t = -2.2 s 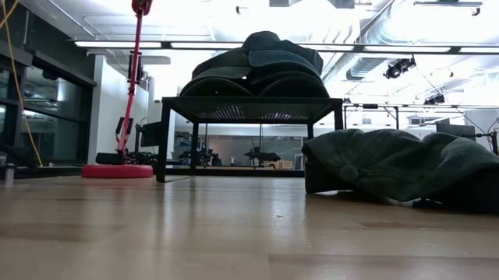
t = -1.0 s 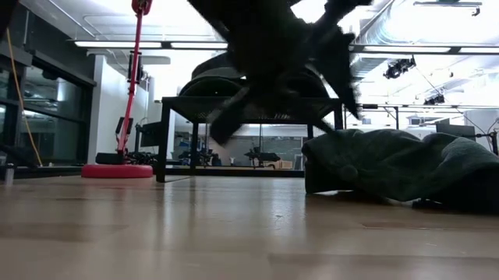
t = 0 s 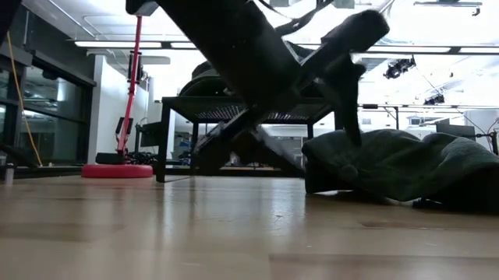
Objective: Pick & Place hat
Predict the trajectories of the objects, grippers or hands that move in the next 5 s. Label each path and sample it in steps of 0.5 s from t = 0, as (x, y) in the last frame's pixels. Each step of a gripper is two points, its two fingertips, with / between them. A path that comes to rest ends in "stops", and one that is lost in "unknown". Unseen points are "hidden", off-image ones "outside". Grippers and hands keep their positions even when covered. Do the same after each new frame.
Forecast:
dark green baseball cap: (412, 170) (413, 169) (414, 169) (418, 167) (426, 165) (424, 135) (419, 97) (331, 39) (306, 12) (357, 12) hidden
left gripper: (318, 181)/(359, 146) (333, 183)/(373, 146) (349, 184)/(387, 145) (367, 177)/(397, 148) (388, 166)/(403, 152) outside outside outside outside outside outside

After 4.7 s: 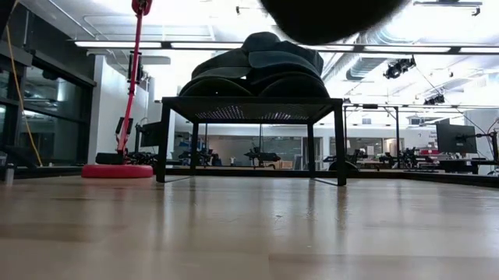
dark green baseball cap: (334, 11) hidden hidden hidden hidden hidden hidden hidden (242, 2) (242, 2) (251, 2)

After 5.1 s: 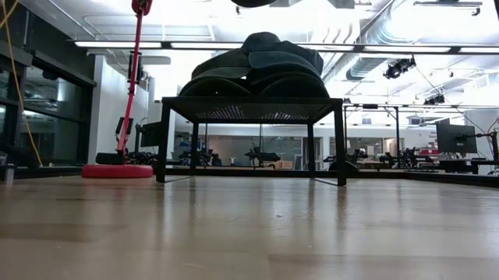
dark green baseball cap: (253, 2) (244, 0) (243, 0) (241, 0) (237, 0) hidden hidden hidden (180, 3) hidden hidden

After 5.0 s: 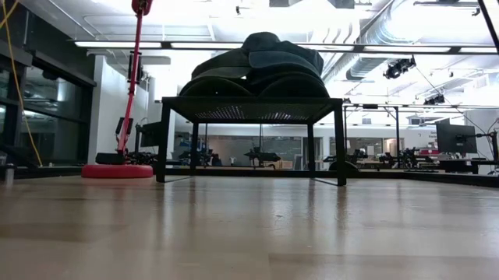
dark green baseball cap: hidden hidden hidden (172, 0) (179, 3) (190, 6) (210, 7) (228, 8) (234, 11) (221, 9) (209, 8)

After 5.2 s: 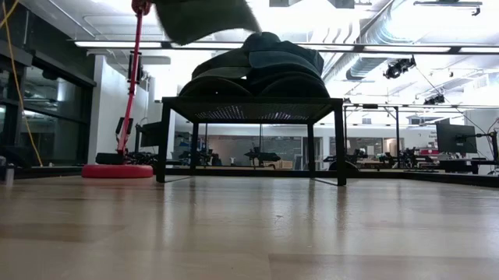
dark green baseball cap: (204, 8) (203, 7) (203, 9) (207, 21) (211, 34) (215, 45) (217, 50) (219, 56) stops
left gripper: outside outside outside outside outside (222, 18)/(227, 15) (224, 29)/(229, 26) (226, 41)/(231, 38) (227, 50)/(232, 46) (224, 50)/(231, 44) (222, 48)/(229, 41)

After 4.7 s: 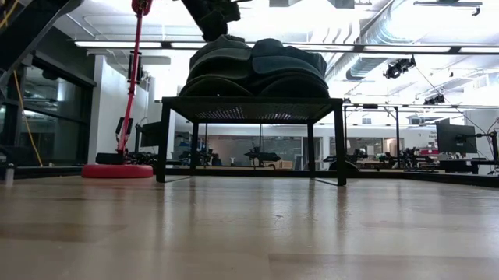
left gripper: (223, 50)/(230, 44) (222, 47)/(228, 40) (220, 43)/(227, 34) (228, 22)/(232, 15) outside outside outside (139, 27)/(124, 5) (145, 58)/(138, 32) (144, 97)/(139, 77) (139, 118)/(139, 100)
right gripper: outside outside outside outside outside outside outside (372, 16)/(382, 6) (375, 51)/(381, 34) (380, 82)/(386, 67) (383, 93)/(392, 77)

